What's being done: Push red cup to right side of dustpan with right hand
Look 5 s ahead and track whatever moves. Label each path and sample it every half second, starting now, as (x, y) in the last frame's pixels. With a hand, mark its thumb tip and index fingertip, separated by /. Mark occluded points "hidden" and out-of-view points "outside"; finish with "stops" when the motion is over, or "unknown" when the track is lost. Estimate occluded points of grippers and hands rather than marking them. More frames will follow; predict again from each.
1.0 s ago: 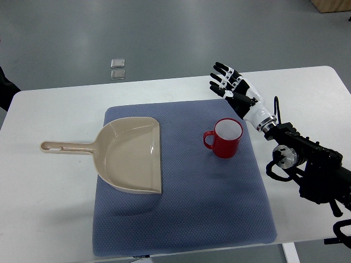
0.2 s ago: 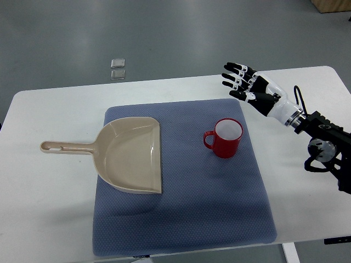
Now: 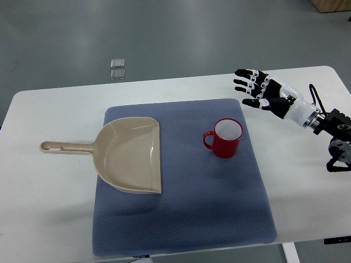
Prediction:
red cup: (225, 138) (225, 138) (223, 139) (217, 143) (212, 144) (213, 141) (217, 141) (219, 142) (215, 143) (207, 144) (192, 147)
right robot hand: (242, 102)/(235, 72) (249, 130)/(237, 99) (241, 148)/(228, 117) (227, 154)/(216, 123) (217, 153)/(207, 122) (216, 149)/(207, 119) (215, 145)/(207, 115) (213, 146)/(205, 116) (208, 151)/(202, 120) (197, 152)/(193, 122) (182, 154)/(178, 124)

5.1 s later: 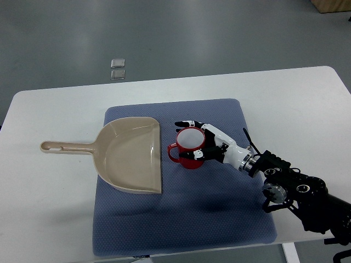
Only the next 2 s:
red cup: (189, 148) (183, 149) (178, 151) (180, 152) (182, 153)
right robot hand: (179, 155)/(175, 124) (173, 153)/(168, 121) (173, 146)/(169, 115) (198, 120)/(198, 93) (218, 99)/(221, 75)

